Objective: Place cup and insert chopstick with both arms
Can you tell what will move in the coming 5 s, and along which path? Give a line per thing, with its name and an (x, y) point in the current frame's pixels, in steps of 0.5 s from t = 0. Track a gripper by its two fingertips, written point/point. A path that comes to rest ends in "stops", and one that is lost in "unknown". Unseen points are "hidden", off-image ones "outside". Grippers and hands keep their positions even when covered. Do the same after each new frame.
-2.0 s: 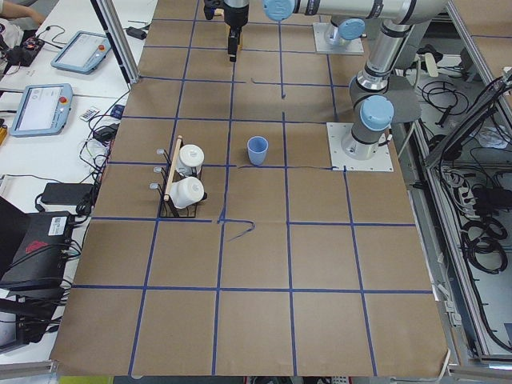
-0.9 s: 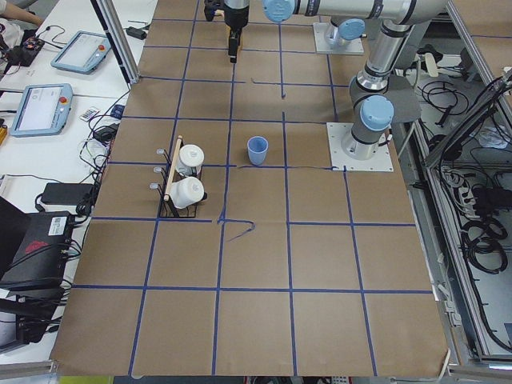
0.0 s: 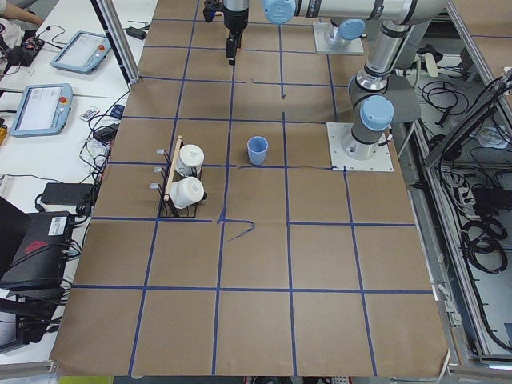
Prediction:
light blue cup: (257, 150) (257, 150) (257, 150) (257, 150) (257, 150) (255, 125) (253, 98) (249, 79) (241, 76) (236, 74) (233, 72)
right gripper: (231, 65)/(232, 58) (238, 99)/(239, 92) (245, 134)/(246, 126) (250, 155)/(252, 148) (254, 158)/(256, 151) (253, 130)/(255, 124) (252, 101)/(253, 96) (249, 81)/(250, 76) (243, 77)/(243, 73) (239, 74)/(239, 69) (236, 71)/(237, 66)

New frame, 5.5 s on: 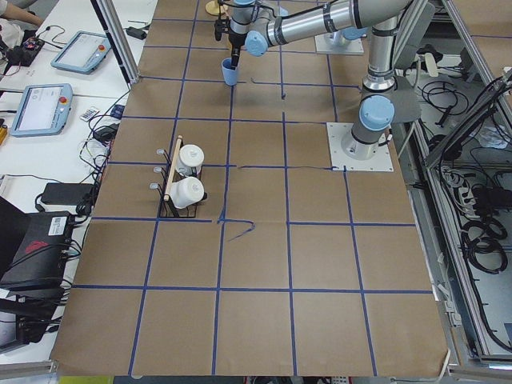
pink chopstick: hidden hidden hidden hidden (225, 36) (223, 40) (222, 44) (221, 48) (221, 54) (221, 59) (221, 60)
right gripper: (234, 69)/(234, 63) (229, 66)/(229, 60) (226, 63)/(227, 57) (230, 62)/(231, 57) (234, 61)/(235, 56) (235, 61)/(236, 55) stops

